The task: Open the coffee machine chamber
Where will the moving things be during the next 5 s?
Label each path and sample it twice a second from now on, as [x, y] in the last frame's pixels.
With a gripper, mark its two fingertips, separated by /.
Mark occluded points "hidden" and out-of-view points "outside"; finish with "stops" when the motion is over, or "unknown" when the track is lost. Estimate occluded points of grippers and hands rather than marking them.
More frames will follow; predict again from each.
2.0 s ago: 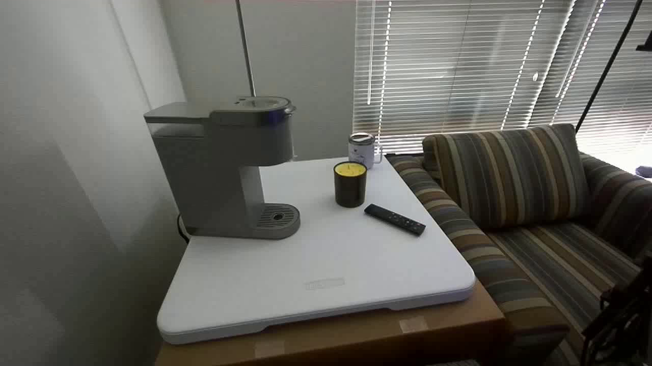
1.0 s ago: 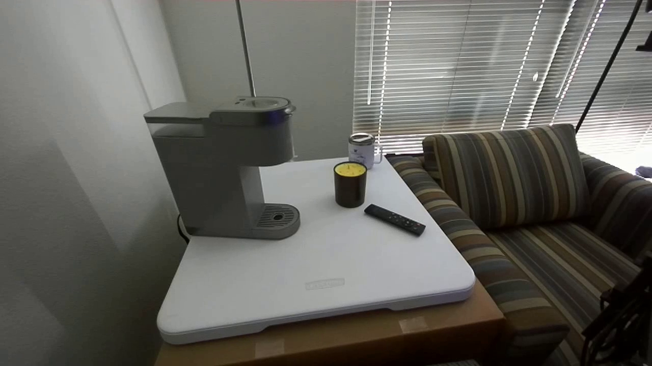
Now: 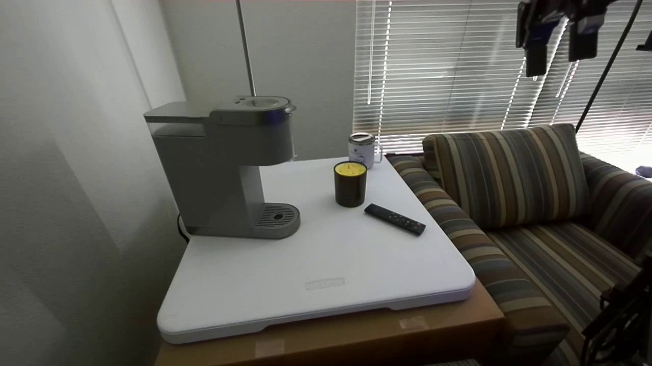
gripper: [535, 75]/[578, 62] [484, 82]/[492, 80] [412, 112]/[389, 108] [405, 125]/[370, 118] [393, 141]/[355, 125] [361, 127]/[325, 106] [338, 131]/[310, 116] [315, 129]/[305, 124] [302, 123]/[302, 123] [299, 113]/[298, 113] [296, 103]/[296, 103]

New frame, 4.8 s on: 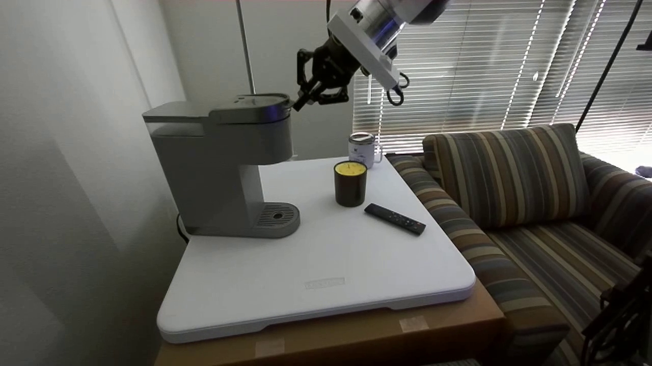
gripper: [298, 110]/[298, 109] [293, 91]/[293, 91] [290, 85]/[290, 84] [289, 83]/[289, 83] [288, 81]/[288, 80] [284, 65]/[284, 65] [286, 55]/[286, 55] [306, 86]/[305, 85] [302, 99]/[302, 98] [295, 93]/[294, 93] [292, 91]/[292, 90]

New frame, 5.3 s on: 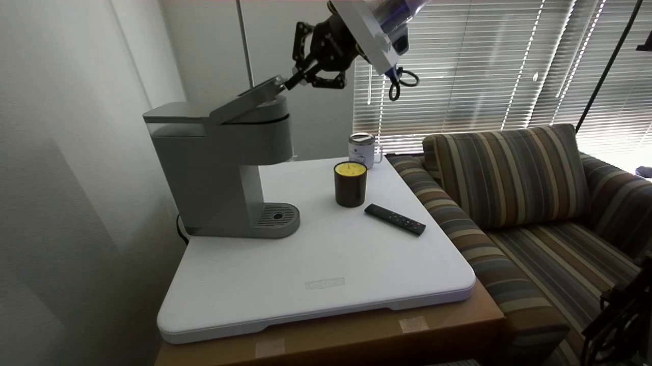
gray coffee machine lid: [251, 103] [250, 101] [249, 100] [248, 99] [248, 98] [247, 97] [246, 95] [244, 92] [242, 89] [239, 86] [235, 84]
gripper: [291, 89]/[291, 88] [289, 84]/[288, 83] [289, 82]/[289, 82] [289, 79]/[288, 79] [286, 75]/[286, 75] [283, 72]/[282, 71] [278, 67]/[278, 66] [272, 61]/[272, 61] [265, 55]/[265, 55] [257, 52]/[257, 51] [248, 48]/[247, 47]

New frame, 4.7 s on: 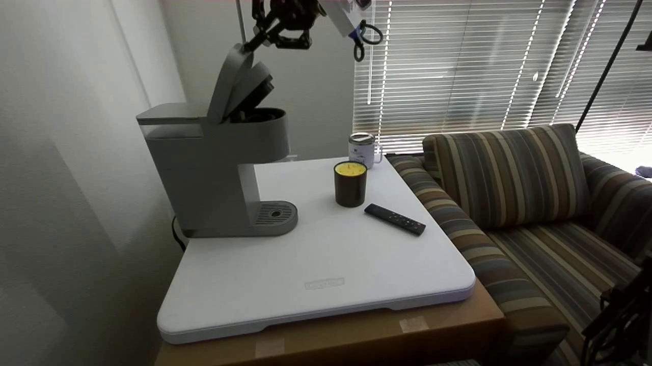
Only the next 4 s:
gripper: [253, 50]/[253, 49] [244, 47]/[244, 46] [242, 46]/[242, 45] [247, 45]/[246, 44] [251, 42]/[250, 42] [258, 39]/[258, 39] [286, 49]/[285, 49] [331, 41]/[330, 41] [357, 37]/[338, 31]

